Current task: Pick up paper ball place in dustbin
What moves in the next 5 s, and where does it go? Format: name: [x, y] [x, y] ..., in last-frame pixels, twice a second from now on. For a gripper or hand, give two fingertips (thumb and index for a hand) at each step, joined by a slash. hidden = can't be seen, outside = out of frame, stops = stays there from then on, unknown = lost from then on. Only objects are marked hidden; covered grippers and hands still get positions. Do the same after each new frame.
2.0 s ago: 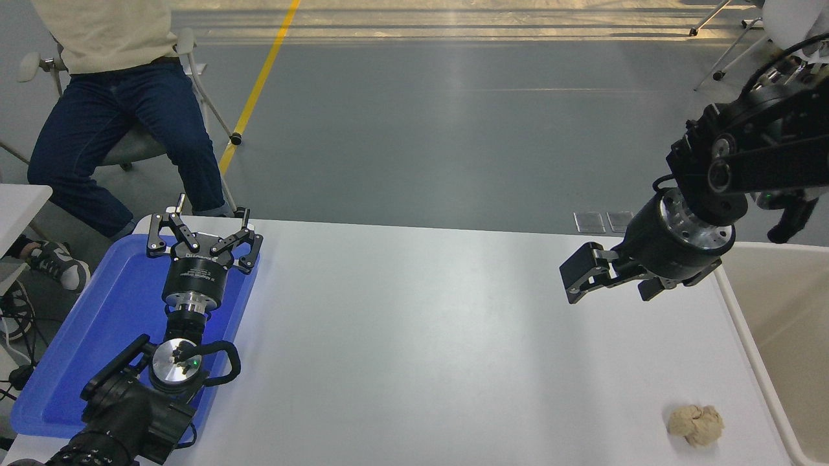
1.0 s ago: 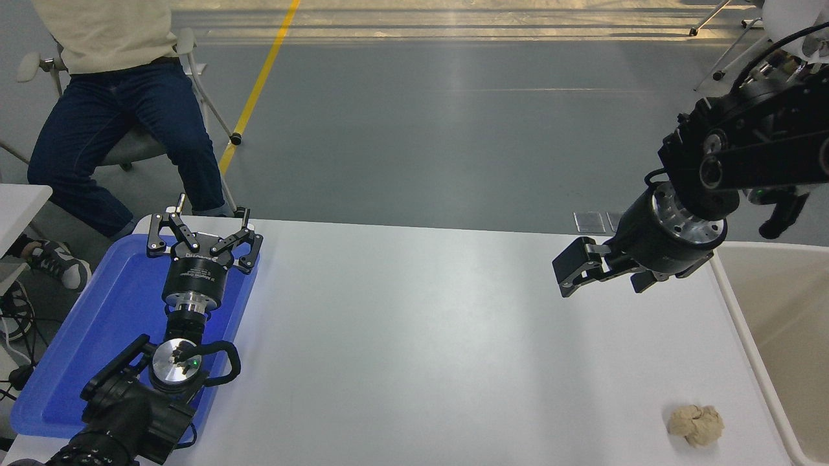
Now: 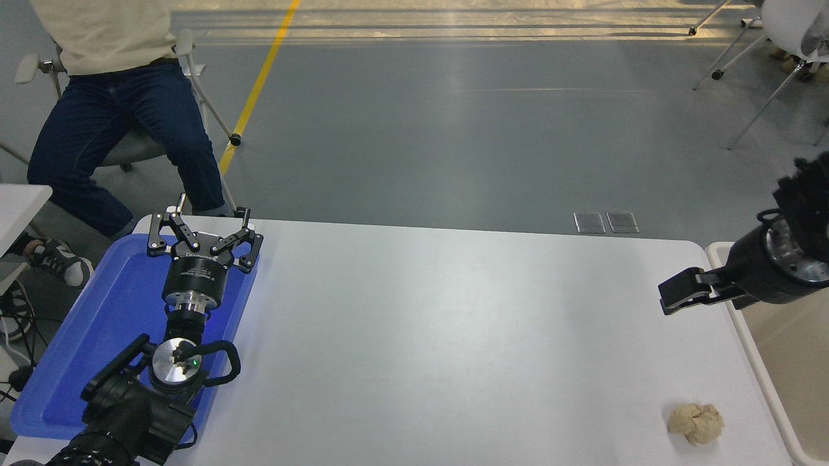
crumpled brown paper ball: [696, 425] [696, 425] [696, 425] [696, 425] [697, 425] [706, 420] [727, 398] [749, 351] [755, 313] [747, 291] [758, 278]
robot's right gripper: [669, 306]/[735, 301] [706, 366]/[770, 364] [702, 405]/[763, 404] [684, 416]/[741, 414] [679, 422]/[726, 420] [697, 421]/[697, 421] [714, 410]/[714, 410] [736, 343]/[736, 343] [740, 307]/[740, 307] [735, 285]/[735, 285] [733, 276]/[733, 276]

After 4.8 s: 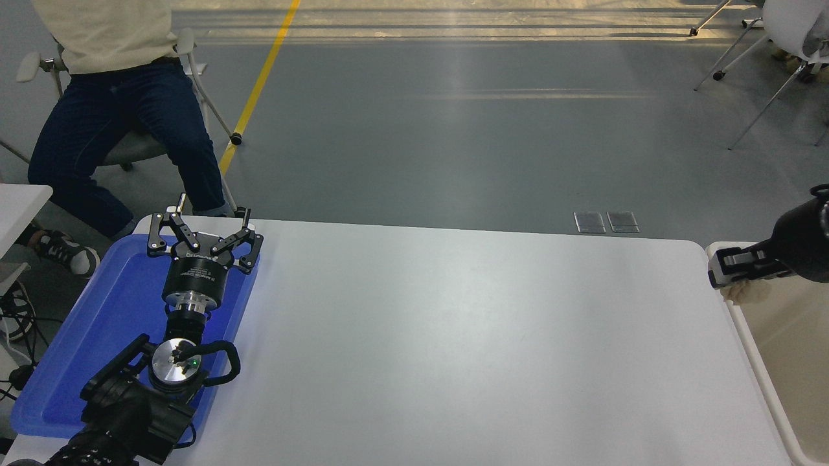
crumpled brown paper ball: [744, 281] [777, 274] hidden hidden hidden hidden hidden [799, 371] hidden hidden hidden
left hand: outside outside outside outside outside outside outside [71, 57]/[67, 66] [79, 129]/[76, 142] [62, 164]/[46, 182] [71, 181]/[67, 196]
right hand: outside outside outside outside outside outside outside [109, 14]/[104, 31] [124, 70]/[129, 80] [151, 112]/[154, 133] [174, 133]/[176, 155]
robot's right gripper: [728, 276]/[728, 276] [759, 272]/[759, 272] [826, 254]/[826, 254] outside outside outside outside [793, 358]/outside [786, 345]/outside [752, 261]/[797, 293] [688, 198]/[682, 244]

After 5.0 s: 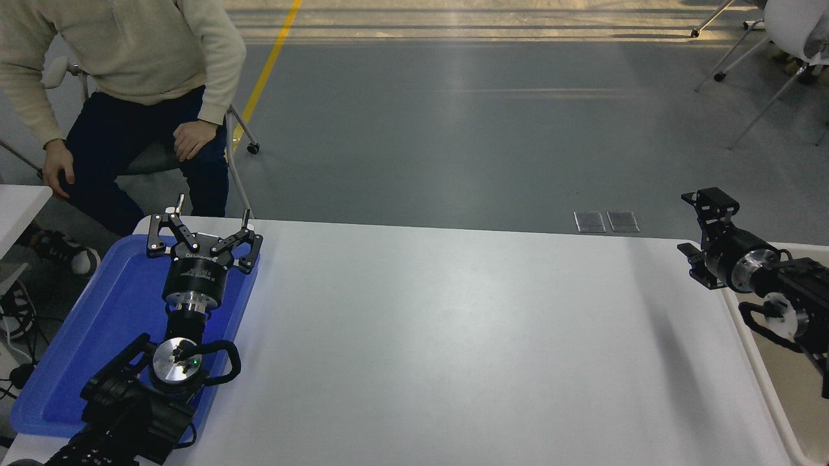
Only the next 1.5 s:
left hand: [71, 181]/[67, 197] [99, 167]/[93, 176] [149, 133]/[135, 142] [201, 126]/[170, 122]
right hand: [175, 133]/[176, 155] [164, 154]/[168, 178] [193, 143]/[191, 162] [228, 150]/[225, 173]
robot's right gripper: [686, 196]/[679, 243] [661, 174]/[625, 216] [631, 185]/[584, 218] [624, 196]/[574, 224]

